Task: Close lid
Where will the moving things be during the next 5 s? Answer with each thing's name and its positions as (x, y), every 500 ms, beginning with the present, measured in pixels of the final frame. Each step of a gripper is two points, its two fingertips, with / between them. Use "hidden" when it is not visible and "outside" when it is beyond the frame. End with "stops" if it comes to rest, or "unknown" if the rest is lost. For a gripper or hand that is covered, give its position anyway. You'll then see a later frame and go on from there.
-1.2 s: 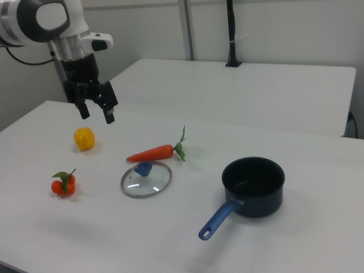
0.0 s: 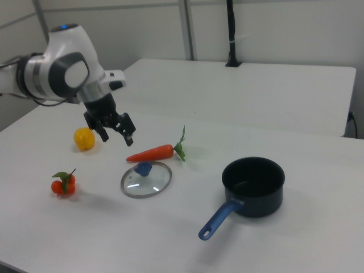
glass lid with blue knob: (146, 179) (146, 179) (146, 179) (146, 179) (146, 179) (146, 179) (147, 179) (154, 175) (174, 163) (194, 151) (212, 148)
gripper: (130, 144)/(108, 140) (140, 159)/(118, 155) (152, 167)/(130, 164) (156, 171)/(133, 168) (153, 168)/(135, 164) (154, 169)/(135, 165) (154, 174)/(135, 169) (152, 173)/(138, 170) (151, 163)/(139, 158) (181, 139)/(169, 133) (232, 150)/(216, 144)

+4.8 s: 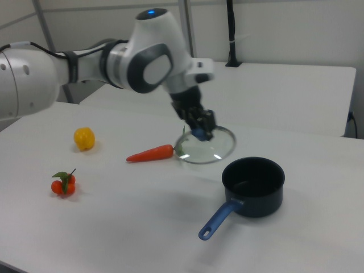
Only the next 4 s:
glass lid with blue knob: (205, 144) (221, 153) (237, 162) (252, 170) (251, 173) stops
gripper: (213, 140)/(199, 133) (250, 157)/(234, 151) (262, 161)/(246, 153) (260, 165)/(244, 158) (258, 169)/(243, 161) (258, 171)/(243, 163) (262, 168)/(237, 157) (208, 133)/(185, 126) (130, 116)/(106, 113)

